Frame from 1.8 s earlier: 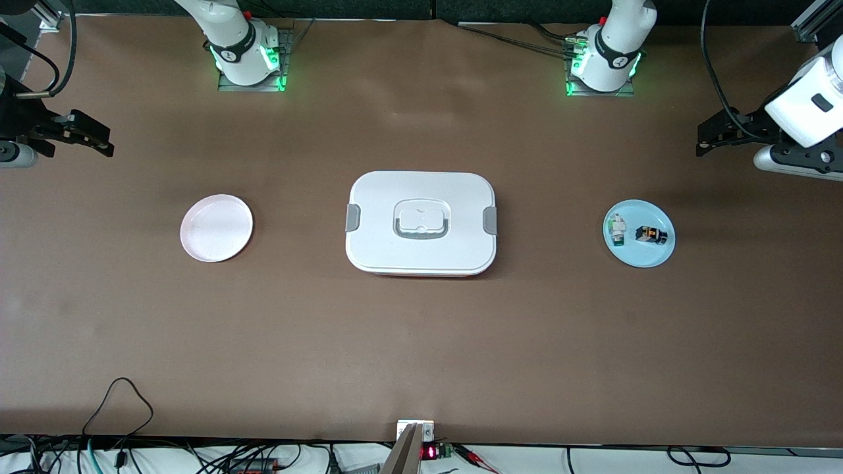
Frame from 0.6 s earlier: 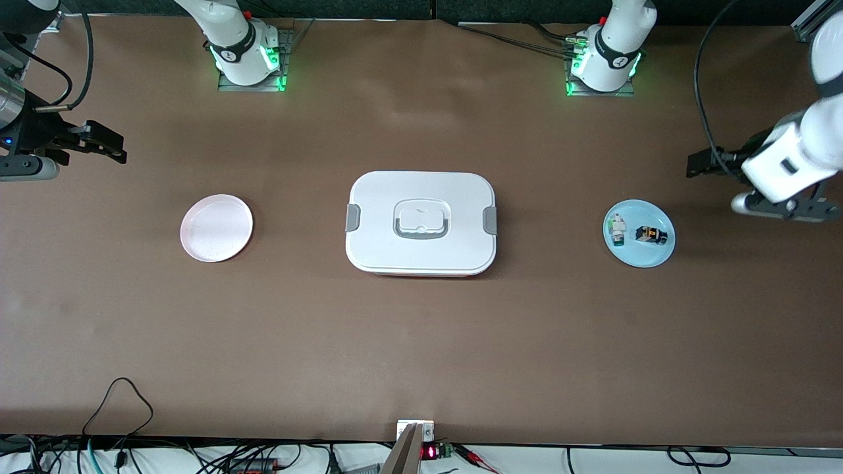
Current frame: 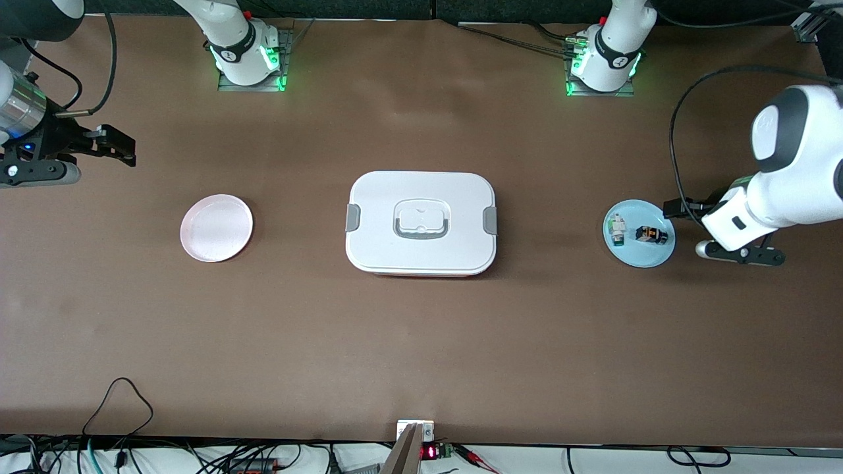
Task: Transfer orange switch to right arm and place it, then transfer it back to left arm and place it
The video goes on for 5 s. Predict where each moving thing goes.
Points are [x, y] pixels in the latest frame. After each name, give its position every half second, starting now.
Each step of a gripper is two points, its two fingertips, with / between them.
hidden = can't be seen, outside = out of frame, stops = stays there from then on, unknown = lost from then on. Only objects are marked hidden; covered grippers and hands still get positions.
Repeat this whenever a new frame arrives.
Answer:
orange and black switch: [651, 236] [651, 236] [651, 236] [651, 236] [650, 236] [648, 236] [645, 236] [643, 234] [628, 211] [588, 160] [530, 114]
robot's left gripper: [666, 214]/[710, 219] [666, 235]/[705, 243] [656, 232]/[693, 238] [646, 228]/[681, 234] [637, 229]/[671, 234] [634, 230]/[665, 235] [636, 232]/[660, 236] [633, 232]/[658, 238] [623, 210]/[648, 215] [575, 160]/[602, 159] [526, 89]/[555, 84]
robot's right gripper: [76, 165]/[130, 163] [69, 165]/[124, 163] [67, 164]/[123, 164] [65, 164]/[120, 164] [59, 160]/[115, 160] [61, 157]/[117, 157] [60, 156]/[116, 156] [63, 157]/[118, 157] [59, 154]/[114, 155] [73, 153]/[125, 152] [129, 153]/[167, 144]

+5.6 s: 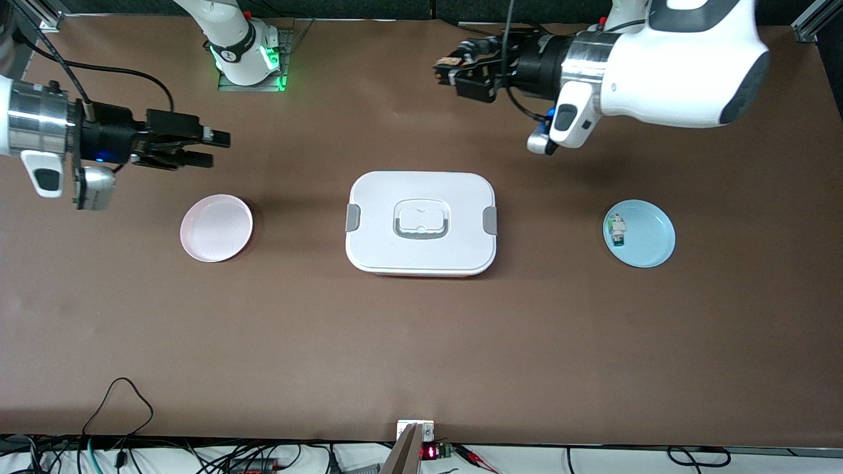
orange and black switch: [450, 67] [423, 92] [398, 96] [400, 102] stops
robot's left gripper: [440, 69]/[465, 46] [413, 100]/[432, 66] [387, 99]/[405, 65] [390, 108]/[408, 73] stops
robot's right gripper: [213, 161]/[230, 142] [267, 152]/[275, 126] [290, 150]/[281, 116] [327, 137]/[315, 102] [354, 126]/[339, 93] [371, 127]/[355, 93] [393, 129]/[381, 97] [401, 121]/[388, 89] [408, 114]/[398, 82] [411, 104]/[407, 90] [411, 104]/[407, 90]

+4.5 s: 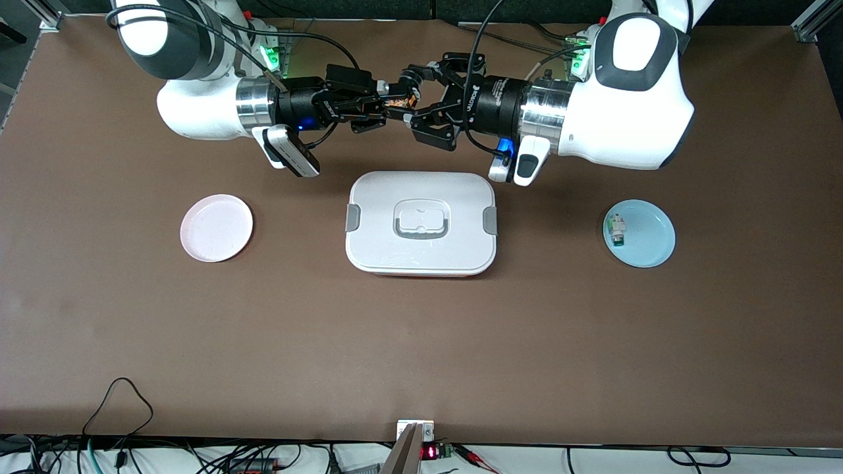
orange and black switch: [399, 104] [399, 104] [399, 104] [379, 113] [359, 122] [339, 132] [271, 170] [230, 196] [209, 219] [210, 227] [214, 229]
robot's left gripper: [390, 108]/[407, 73] [390, 108]/[407, 72] [393, 119]/[413, 73] [395, 124]/[416, 75] [405, 130]/[426, 82] [418, 97]/[454, 79] [469, 98]/[513, 103] [515, 136]/[562, 142] [584, 158]/[632, 159] [646, 146]/[697, 151] [674, 144]/[727, 145]
robot's right gripper: [411, 105]/[407, 90] [411, 104]/[407, 90] [411, 104]/[407, 91] [410, 101]/[406, 87] [387, 119]/[385, 105] [344, 144]/[346, 132] [272, 178]/[279, 169] [221, 202]/[230, 191] [200, 226]/[206, 214] [202, 237]/[206, 225] [210, 238]/[214, 226]

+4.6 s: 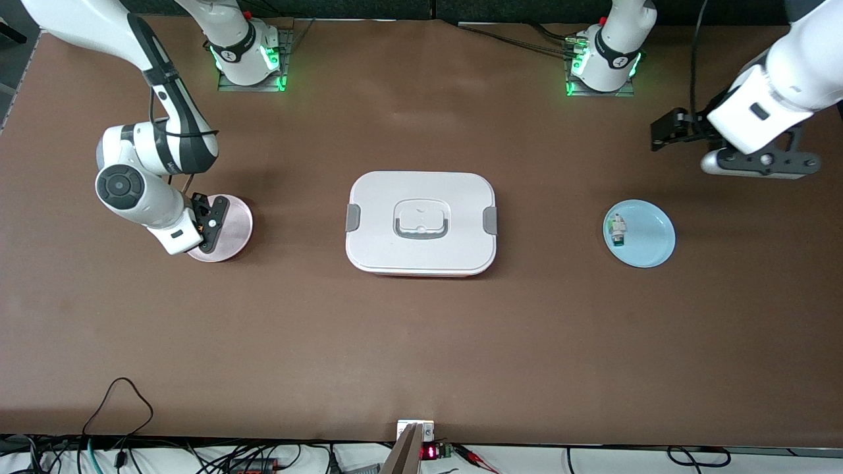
robot's left gripper: [653, 146]/[705, 149] [676, 144]/[729, 144] [693, 150]/[746, 155] [711, 151]/[765, 157] [697, 145]/[750, 148] stops
robot's right gripper: [202, 238]/[206, 225] [210, 237]/[214, 225] [210, 240]/[214, 228] [212, 244]/[219, 222] [200, 239]/[222, 208] [180, 228]/[214, 204] [149, 204]/[194, 184] [123, 174]/[176, 166] [43, 173]/[100, 175] [36, 190]/[89, 194] [50, 186]/[101, 189]

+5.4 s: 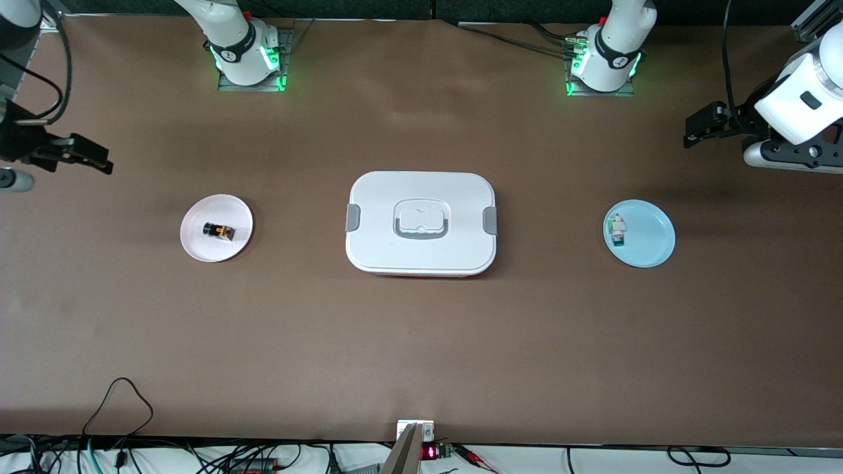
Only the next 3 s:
robot's right gripper: [56, 168]/[107, 170] [67, 162]/[117, 163] [67, 164]/[118, 165] [81, 168]/[132, 167] [74, 168]/[125, 168] [68, 167]/[120, 167] [59, 159]/[112, 160]

